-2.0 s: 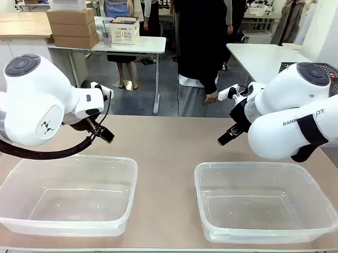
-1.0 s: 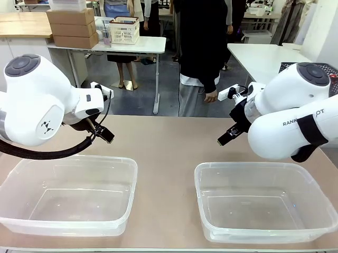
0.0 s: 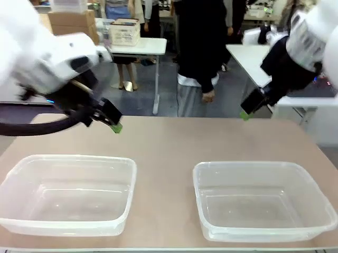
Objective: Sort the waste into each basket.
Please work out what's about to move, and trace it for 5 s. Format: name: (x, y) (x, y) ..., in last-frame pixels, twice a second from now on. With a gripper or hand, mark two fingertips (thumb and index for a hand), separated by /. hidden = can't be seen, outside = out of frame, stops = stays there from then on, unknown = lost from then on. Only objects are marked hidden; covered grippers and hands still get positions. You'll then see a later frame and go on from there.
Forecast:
dark gray woven basket: (314, 83) (314, 83) (315, 82) (300, 104) (285, 127) (283, 132) stops
crushed red can: (327, 81) hidden (305, 72) (290, 89) (276, 112) (274, 116) hidden hidden hidden hidden hidden
crushed red can: hidden hidden hidden hidden (267, 132) (267, 132) (267, 132) (286, 130) (290, 130) hidden hidden
crushed black Pepsi can: hidden hidden hidden (323, 108) (306, 131) (302, 137) (302, 137) (302, 137) (295, 138) (290, 135) (290, 135)
clear plastic bottle: hidden hidden (318, 84) (301, 102) (282, 125) (279, 130) (279, 130) (279, 132) (275, 132) stops
hand on the left: (203, 100)/(206, 102) (185, 102)/(184, 105) (168, 108)/(165, 111) (170, 112)/(167, 116) (179, 112)/(177, 116) (186, 115)/(182, 118) outside (269, 126)/(265, 131) outside (278, 129)/(269, 136) outside
hand on the right: outside (276, 72)/(283, 71) (289, 68)/(295, 66) (300, 84)/(309, 81) (293, 105)/(306, 105) (292, 107)/(305, 109) outside (303, 128)/(306, 132) (299, 131)/(303, 136) outside (293, 127)/(299, 130)
robot's left gripper: (117, 132)/(91, 124) (122, 126)/(95, 119) (61, 63)/(69, 79) outside/(29, 46) outside/(30, 48) (24, 40)/(44, 72) (2, 150)/outside outside outside (3, 190)/outside (10, 193)/outside
robot's right gripper: (266, 106)/(242, 118) (275, 108)/(248, 120) (325, 92)/(310, 72) outside outside (312, 85)/(307, 49) (175, 160)/(143, 146) (167, 171)/(134, 160) (152, 199)/(115, 198) (144, 195)/(111, 193) (142, 194)/(110, 191)

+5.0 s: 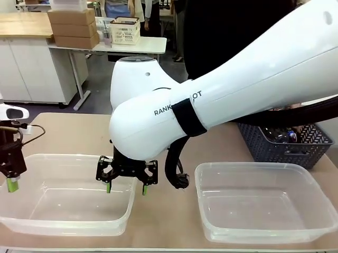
clear plastic bin: (66, 194) (66, 194) (66, 194) (65, 194) (65, 193) (68, 190) (81, 182) (94, 171) (117, 155) (157, 135) (173, 135)
crushed red can: hidden hidden (284, 130) (284, 131) (289, 135) (296, 139) (296, 141) (295, 142) stops
crushed red can: hidden (302, 129) hidden hidden (297, 148) (297, 144) (297, 135) (298, 138) (297, 143) stops
crushed black Pepsi can: (290, 135) (292, 133) (299, 135) (301, 136) (301, 135) (299, 134) hidden hidden hidden (292, 128) hidden
clear plastic bottle: (276, 133) (279, 134) (279, 136) (278, 137) (279, 134) (282, 125) (279, 124) (274, 133) stops
hand on the left: outside (277, 129)/(270, 130) (278, 130)/(271, 134) (273, 128)/(267, 133) (273, 127)/(267, 135) (272, 117)/(267, 125) (277, 112)/(270, 123) (286, 128)/(285, 134) (287, 133)/(299, 137) (281, 127)/(285, 132) (302, 132)/(296, 138)
hand on the right: (293, 127)/(299, 130) outside (279, 111)/(285, 119) (278, 111)/(285, 118) (275, 109)/(284, 117) (273, 105)/(282, 115) (269, 104)/(278, 112) (271, 102)/(280, 114) (274, 104)/(285, 115) (275, 106)/(287, 119) (278, 107)/(288, 118)
robot's left gripper: (10, 193)/outside (28, 183)/outside (27, 188)/(2, 188) (24, 189)/(9, 189) (14, 190)/(10, 190) (15, 189)/(13, 190) (33, 179)/(31, 179) (32, 182)/(31, 182) (68, 150)/(67, 151) (108, 121)/(106, 122) (121, 125)/(119, 125)
robot's right gripper: (142, 194)/(110, 191) (147, 195)/(114, 193) (141, 193)/(118, 192) (136, 195)/(123, 195) (132, 195)/(130, 195) (135, 192)/(133, 191) (163, 169)/(161, 169) (163, 172)/(161, 172) (190, 148)/(189, 148) (223, 142)/(221, 141) (234, 140)/(232, 139)

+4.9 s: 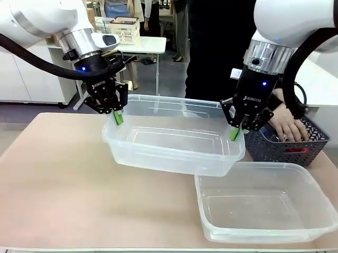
crushed red can: (293, 143) (292, 136) (278, 126) (264, 116) (261, 99) (255, 89) (223, 114) (191, 139) (172, 155) (173, 159) (173, 161)
crushed red can: (297, 146) (290, 138) (286, 133) (281, 128) (276, 125) (269, 120) (254, 100) (240, 79) (206, 83) (170, 121) (170, 143)
crushed black Pepsi can: hidden (279, 138) (283, 139) (288, 140) (289, 141) (290, 141) (290, 141) (290, 141) (290, 141) (292, 135) (264, 106)
hand on the left: (305, 134)/(298, 141) (289, 122)/(285, 129) (273, 118)/(270, 125) (258, 113)/(255, 121) (245, 89)/(242, 100) (234, 66)/(232, 79) (233, 66)/(229, 80) (232, 67)/(227, 80) (209, 79)/(201, 93) (186, 88)/(180, 100) (209, 75)/(210, 83)
hand on the right: (275, 104)/(286, 116) (290, 118)/(297, 126) (282, 118)/(294, 128) (274, 119)/(291, 129) (270, 117)/(287, 128) (267, 114)/(283, 127) outside outside outside (288, 125)/(300, 130) (293, 112)/(303, 116)
robot's left gripper: (121, 123)/(119, 123) (118, 131)/(116, 131) stops

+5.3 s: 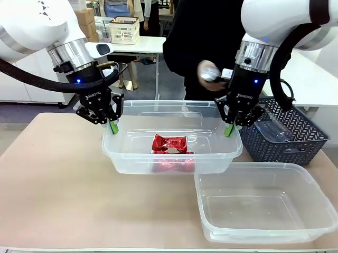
clear plastic bin: (172, 137) (172, 137) (172, 137) (172, 137) (171, 130) (166, 105) (165, 105) (165, 104) (165, 105) stops
crushed red can: (173, 161) (173, 161) (172, 161) (172, 161) (171, 154) (166, 127) (165, 124) (164, 123) (165, 124) (165, 126) (165, 127)
crushed red can: (170, 144) (169, 144) (169, 144) (169, 144) (168, 138) (163, 112) (163, 112) (162, 111) (162, 112) stops
crushed black Pepsi can: (214, 75) (191, 98) (203, 142) (212, 149) (208, 143) (198, 117) (198, 117) (197, 116) (196, 117) stops
hand on the left: (218, 74)/(220, 85) (185, 72)/(180, 85) (172, 91)/(171, 98) (150, 87)/(151, 99) (125, 77)/(131, 100) (125, 69)/(127, 100) (127, 72)/(126, 103) (127, 70)/(125, 102) (127, 72)/(127, 103) (128, 74)/(128, 104) (129, 76)/(129, 105)
hand on the right: outside outside (269, 91)/(279, 89) (247, 84)/(250, 92) (212, 79)/(210, 101) (208, 76)/(205, 104) (202, 78)/(203, 105) (202, 77)/(203, 104) (201, 78)/(202, 106) (200, 79)/(202, 107) (200, 81)/(202, 108)
robot's left gripper: (117, 133)/(115, 133) (117, 133)/(115, 133) (117, 133)/(115, 133) (117, 133)/(115, 133) (117, 131)/(116, 132) (116, 98)/(115, 99) (119, 102)/(118, 103) (119, 100)/(117, 101) (120, 100)/(117, 101) (129, 93)/(113, 98) (128, 89)/(104, 98)
robot's right gripper: (229, 136)/(227, 136) (229, 136)/(227, 136) (229, 136)/(227, 136) (229, 136)/(227, 136) (228, 134)/(226, 133) (216, 105)/(214, 104) (212, 105)/(211, 104) (212, 104)/(211, 104) (221, 101)/(203, 97) (222, 90)/(199, 83) (224, 94)/(201, 88)

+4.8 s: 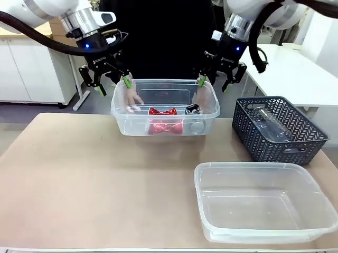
clear plastic bin: (165, 107) (165, 108) (164, 108) (165, 108) (158, 108) (128, 86) hidden (55, 129) stops
crushed red can: (165, 126) (165, 128) (164, 128) (165, 128) (159, 127) (119, 96) hidden (57, 122) stops
crushed red can: (163, 113) (163, 114) (162, 115) (162, 115) (157, 114) (120, 87) hidden (74, 119) (78, 120) stops
crushed black Pepsi can: (195, 118) (196, 119) (194, 119) (195, 119) (189, 119) (142, 99) hidden (49, 140) stops
hand on the left: (128, 75)/(129, 105) (129, 76)/(129, 105) (128, 77)/(129, 106) (129, 76)/(129, 105) (124, 79)/(126, 106) (90, 55)/(95, 76) outside outside outside outside outside
hand on the right: (200, 80)/(202, 108) (200, 81)/(202, 109) (199, 81)/(201, 109) (199, 80)/(201, 108) (195, 82)/(196, 108) (163, 68)/(158, 102) (126, 57)/(128, 73) outside outside outside outside
robot's left gripper: (129, 89)/(107, 96) (128, 90)/(104, 98) (128, 90)/(104, 98) (128, 90)/(103, 98) (107, 139)/(75, 142) (108, 141)/(75, 144) (187, 175)/(153, 180) (217, 169)/(185, 177) (216, 183)/(183, 188) (219, 190)/(187, 192) (217, 194)/(185, 196)
robot's right gripper: (222, 92)/(200, 86) (224, 95)/(200, 88) (224, 95)/(200, 88) (229, 95)/(205, 89) (290, 128)/(257, 122) (293, 130)/(259, 125) outside/(328, 147) outside outside/(337, 176) outside/(318, 191) (337, 194)/(307, 190)

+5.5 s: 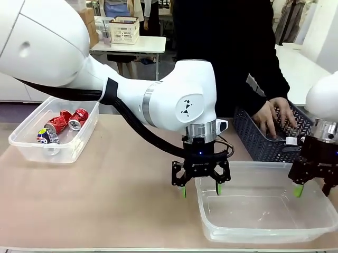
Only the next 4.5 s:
clear plastic bin: (263, 201) (264, 201) (265, 201) (266, 200) (266, 196) (256, 190) (239, 179) (222, 168) (185, 150) (159, 140)
clear plastic bottle: (274, 130) (275, 131) (275, 132) (276, 132) (275, 130) (273, 130) hidden hidden (277, 132) (271, 116)
hand on the left: (276, 118)/(275, 138) (273, 119)/(272, 136) (271, 121)/(269, 135) (271, 119)/(272, 135) (267, 107)/(266, 122) (266, 102)/(263, 116) (266, 100)/(260, 116) (266, 98)/(258, 116) (271, 115)/(267, 130) (266, 117)/(265, 129)
hand on the right: (273, 109)/(283, 125) (271, 110)/(282, 125) (270, 111)/(281, 124) (267, 104)/(284, 119) (271, 113)/(289, 123) (273, 120)/(290, 123) (270, 110)/(283, 116) (267, 101)/(277, 110) (265, 101)/(273, 111) (266, 102)/(273, 110)
robot's left gripper: (217, 195)/(188, 197) (212, 199)/(192, 200) (204, 201)/(201, 201) (202, 201)/(201, 201) (201, 191)/(200, 191) (169, 174)/(167, 174) (143, 171)/(141, 172) (145, 175)/(143, 175) (117, 143)/(115, 143) (99, 144)/(98, 144)
robot's right gripper: (325, 200)/(297, 197) (322, 191)/(300, 188) (320, 192)/(307, 191) (317, 193)/(314, 193) (327, 186)/(324, 186) (322, 187)/(319, 186) (284, 150)/(281, 149) (285, 149)/(281, 148) (248, 138)/(245, 137) (216, 126)/(214, 125)

